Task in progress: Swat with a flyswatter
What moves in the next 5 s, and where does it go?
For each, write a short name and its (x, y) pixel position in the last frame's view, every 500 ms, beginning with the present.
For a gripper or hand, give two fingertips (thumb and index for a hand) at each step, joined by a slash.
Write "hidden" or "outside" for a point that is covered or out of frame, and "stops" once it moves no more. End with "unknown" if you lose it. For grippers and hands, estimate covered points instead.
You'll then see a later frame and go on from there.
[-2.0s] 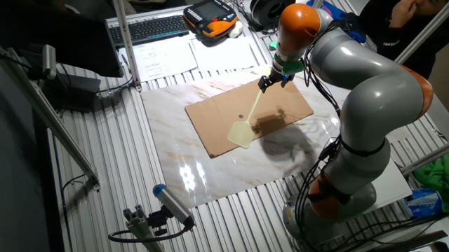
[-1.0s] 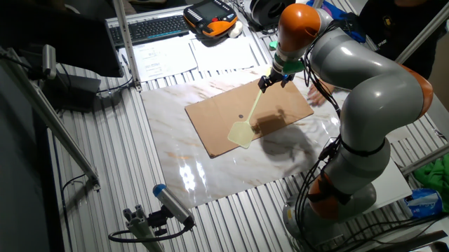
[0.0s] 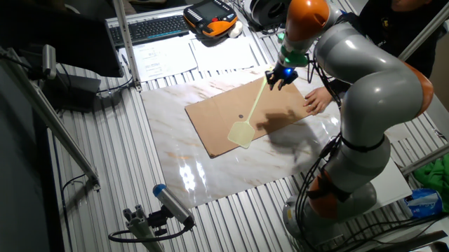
pale yellow flyswatter: (251, 112) (251, 112) (252, 112) (256, 111) (260, 107) (262, 110) (261, 114) stops
brown cardboard sheet: (248, 113) (248, 114) (248, 114) (251, 115) (254, 113) (256, 118) stops
person's hand: (305, 98)/(304, 106) (308, 103)/(306, 109) (310, 107)/(309, 111) (311, 102)/(312, 106) (304, 85)/(304, 91) (300, 80)/(299, 89) (290, 79)/(290, 84) (285, 77)/(284, 81) (291, 68)/(291, 73) (339, 36)/(336, 40) (374, 21)/(371, 20)
gripper: (271, 88)/(278, 88) (280, 81)/(280, 81) (278, 81)/(278, 81) (276, 81)/(276, 81) (276, 81)/(276, 81) (276, 81)/(276, 81) (274, 80)/(274, 80) (269, 78)/(269, 78) (264, 80)/(264, 80) stops

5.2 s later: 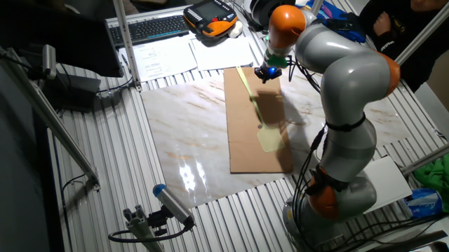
gripper: (263, 82)/(263, 82) (262, 82)/(262, 82) (254, 82)/(256, 82) (249, 83)/(251, 83) (246, 85)/(249, 85) (244, 86)/(249, 86) (244, 87)/(250, 86) (243, 88)/(250, 87) (242, 88)/(250, 87) (245, 88)/(248, 88) (248, 84)/(251, 83)

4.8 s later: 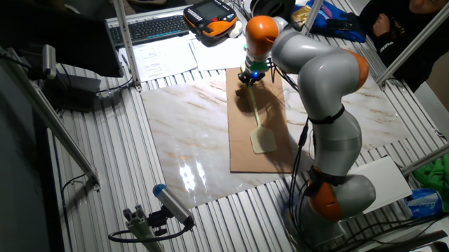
pale yellow flyswatter: (256, 113) (261, 113) (262, 113) (262, 112) (262, 111) (261, 111) (263, 109) (267, 106) (268, 105) (266, 104) (263, 103)
gripper: (246, 86)/(249, 85) (252, 81)/(255, 81) (256, 79)/(259, 79) (256, 79)/(259, 79) (256, 79)/(259, 79) (256, 79)/(259, 79) (259, 76)/(262, 76) (266, 72)/(269, 72) (268, 71)/(271, 71) (266, 71)/(269, 71) (264, 71)/(267, 71)

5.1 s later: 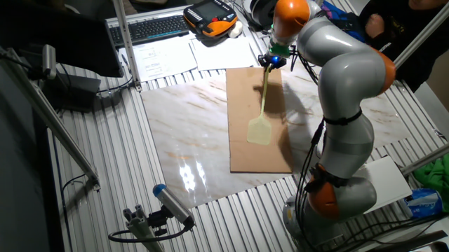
pale yellow flyswatter: (263, 103) (263, 104) (264, 104) (265, 104) (266, 104) (260, 108) (257, 112) (256, 114) stops
brown cardboard sheet: (258, 120) (258, 120) (257, 121) (253, 126) stops
person's hand: (380, 19)/(375, 15) (366, 22)/(360, 22) outside (282, 76)/(282, 81) (295, 85)/(295, 92) outside (375, 25)/(370, 23) (373, 28)/(368, 26) stops
gripper: (265, 70)/(268, 71) (264, 71)/(267, 72) (266, 71)/(269, 71) (267, 70)/(270, 71) (268, 71)/(271, 71) (263, 74)/(266, 75) (257, 79)/(261, 79) (256, 81)/(259, 81) (252, 81)/(261, 82) stops

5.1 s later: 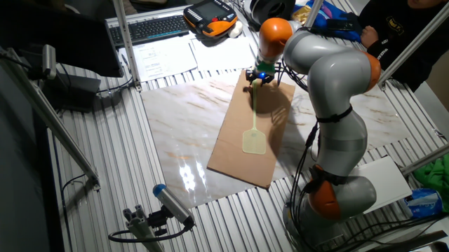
gripper: (250, 83)/(259, 85) (250, 85)/(259, 86) (250, 85)/(259, 86) (249, 85)/(259, 86) (249, 85)/(258, 86) (251, 85)/(258, 86) (251, 85)/(257, 86) (253, 85)/(256, 86) (254, 84)/(257, 85) (258, 82)/(262, 83) (262, 81)/(266, 82)

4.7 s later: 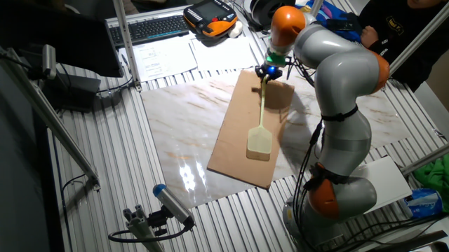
gripper: (261, 82)/(264, 82) (262, 81)/(266, 82) (262, 81)/(266, 82) (265, 79)/(269, 80) (272, 73)/(276, 74) (270, 72)/(274, 73) (268, 73)/(272, 74) (267, 74)/(270, 76) (264, 78)/(267, 79) (264, 79)/(267, 80) (266, 76)/(271, 78)

